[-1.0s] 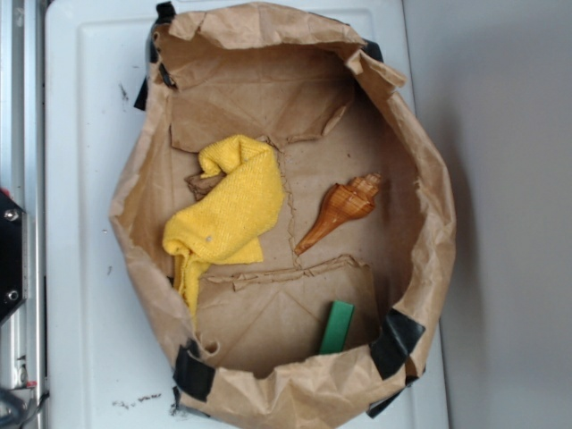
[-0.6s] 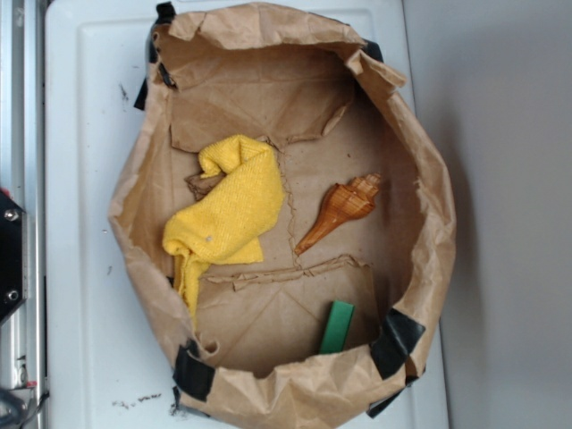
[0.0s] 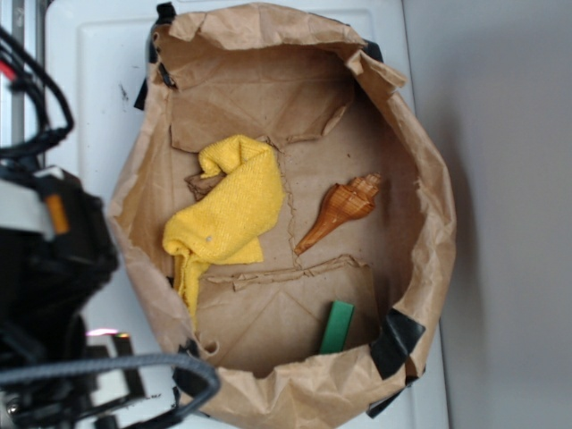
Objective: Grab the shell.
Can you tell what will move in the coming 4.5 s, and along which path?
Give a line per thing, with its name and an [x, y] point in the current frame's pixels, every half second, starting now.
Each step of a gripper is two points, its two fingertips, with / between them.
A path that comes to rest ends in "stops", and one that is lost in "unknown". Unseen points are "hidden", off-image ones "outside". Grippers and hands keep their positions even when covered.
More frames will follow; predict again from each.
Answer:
orange-brown spiral shell: [344, 207] [344, 207] [344, 207] [344, 207] [344, 207] hidden hidden hidden [332, 202] [324, 197]
black robot gripper: [58, 232]/[54, 317] [183, 190]/[183, 274] [228, 179]/[229, 261] [273, 168]/[275, 248] [311, 164]/[321, 240] [335, 170]/[354, 243] [339, 180]/[359, 232] [335, 187]/[355, 220] [324, 183]/[343, 219] [320, 173]/[333, 216]

